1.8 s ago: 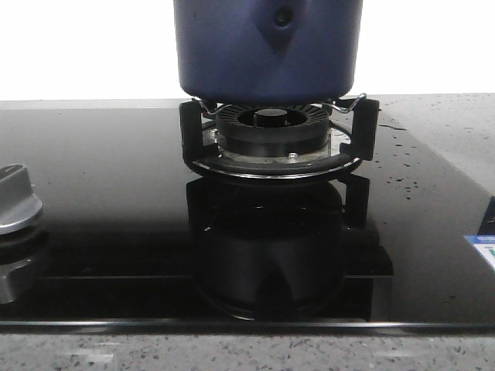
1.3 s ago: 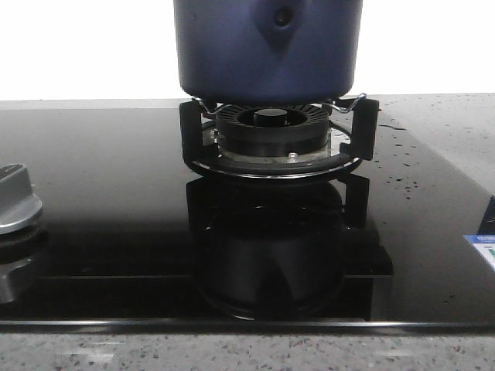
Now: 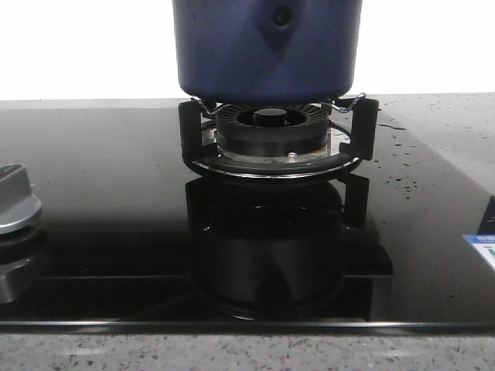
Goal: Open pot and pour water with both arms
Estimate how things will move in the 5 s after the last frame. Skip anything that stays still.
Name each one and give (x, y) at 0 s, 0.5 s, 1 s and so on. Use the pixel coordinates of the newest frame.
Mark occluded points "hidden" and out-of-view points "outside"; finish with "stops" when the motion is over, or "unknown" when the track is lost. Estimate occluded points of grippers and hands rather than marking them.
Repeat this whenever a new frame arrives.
light blue cup: hidden hidden hidden hidden hidden hidden hidden (492, 128) (488, 106) hidden hidden

